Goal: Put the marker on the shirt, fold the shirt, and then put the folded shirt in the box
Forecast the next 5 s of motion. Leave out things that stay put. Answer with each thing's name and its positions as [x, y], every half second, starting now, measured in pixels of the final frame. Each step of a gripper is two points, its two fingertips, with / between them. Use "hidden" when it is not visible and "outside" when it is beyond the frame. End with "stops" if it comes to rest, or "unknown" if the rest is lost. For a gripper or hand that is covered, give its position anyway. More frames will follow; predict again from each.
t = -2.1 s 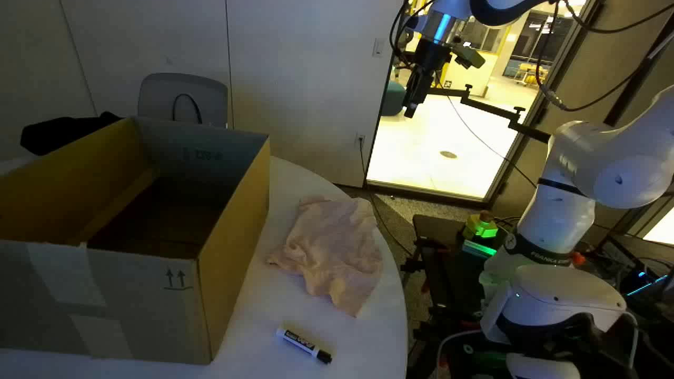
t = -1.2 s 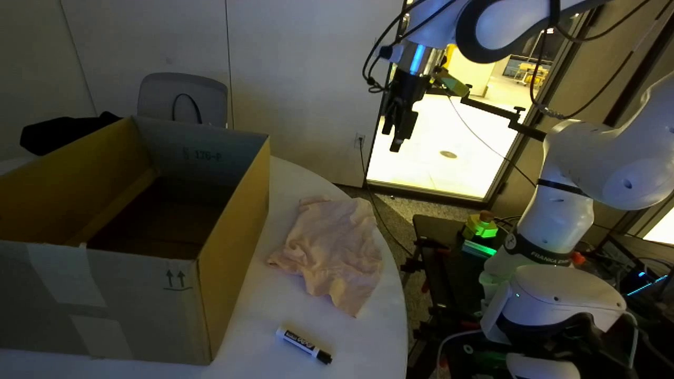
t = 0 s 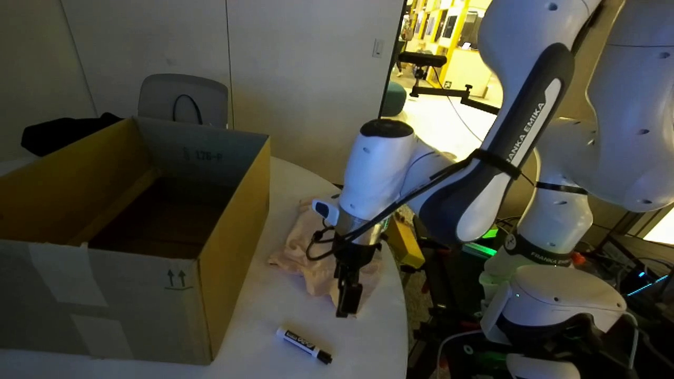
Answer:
black and white marker: [304, 345] [304, 345] [304, 345] [304, 348] [305, 347] [314, 315] [317, 270] [322, 239] stops
gripper: [338, 276]/[341, 312] [324, 319]/[321, 362] [311, 333]/[306, 377] [304, 341]/[299, 372] [308, 345]/[307, 357] [316, 319]/[317, 329] [319, 261]/[319, 270] [326, 238]/[324, 244] [327, 238]/[325, 246] [329, 223]/[321, 244] [332, 218]/[326, 244]

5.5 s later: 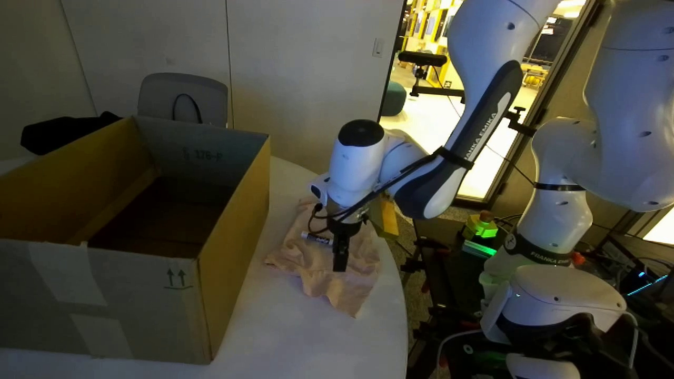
pale pink shirt: [329, 253] [329, 253] [329, 253] [328, 253] [327, 252] [327, 246] [328, 234] [330, 229] stops
gripper: [337, 238]/[336, 268] [338, 268]/[342, 303] [336, 286]/[338, 321] [334, 288]/[334, 321] [330, 293]/[330, 307] [329, 274]/[329, 275] [332, 225]/[331, 226] [346, 201]/[346, 202] [360, 201]/[356, 210] [371, 191]/[359, 208] [375, 194]/[364, 210]

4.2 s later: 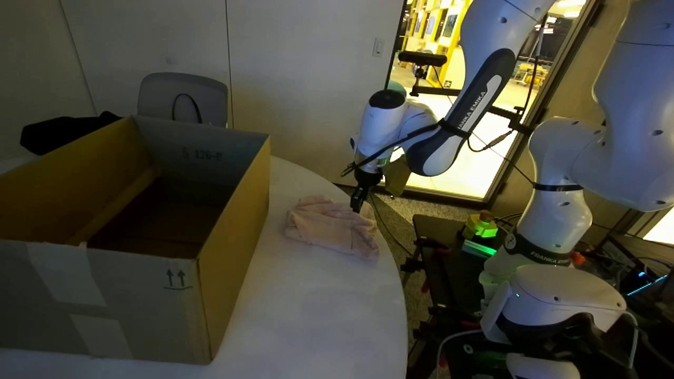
gripper: [364, 198]/[356, 211] [374, 190]/[362, 207] [374, 198]/[363, 213] [370, 199]/[360, 212] [365, 203]/[357, 214] [361, 209]/[359, 213] [361, 205]/[361, 206] [350, 205]/[350, 206] [347, 221]/[347, 223] [350, 236]/[351, 238] [352, 244]/[358, 250]

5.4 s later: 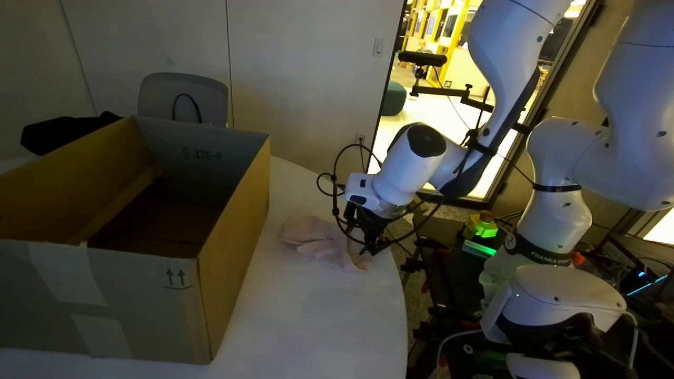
pale pink shirt: [333, 241] [333, 242] [334, 242] [334, 242] [336, 240] [342, 234] [348, 229] [357, 217] [359, 193] [343, 157] [310, 127]
gripper: [347, 234]/[361, 253] [348, 215]/[359, 241] [343, 223]/[344, 247] [328, 218]/[326, 239] [330, 222]/[329, 242] [332, 228]/[332, 244] [340, 225]/[341, 230] [353, 209]/[353, 209] [356, 186]/[356, 187] [346, 146]/[346, 146] [311, 118]/[311, 119]

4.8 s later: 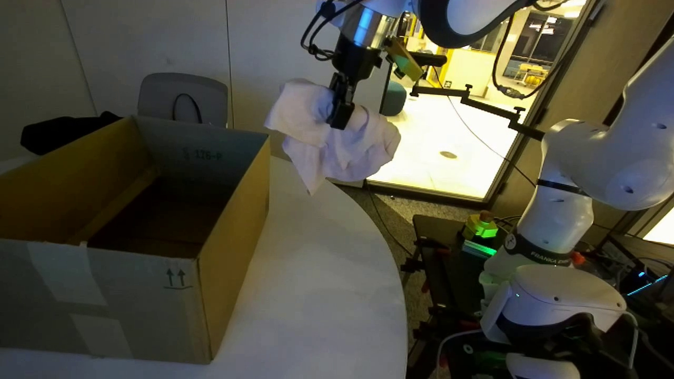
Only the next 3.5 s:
pale pink shirt: [332, 134] [276, 118] [207, 118] [195, 149] [182, 180] [174, 205] [175, 220] [176, 235]
gripper: [328, 126]/[328, 127] [276, 111]/[276, 111] [209, 113]/[209, 113] [166, 145]/[166, 146] [176, 185]/[175, 186] [198, 185]/[186, 199] [206, 150]/[186, 177] [271, 133]/[264, 161]

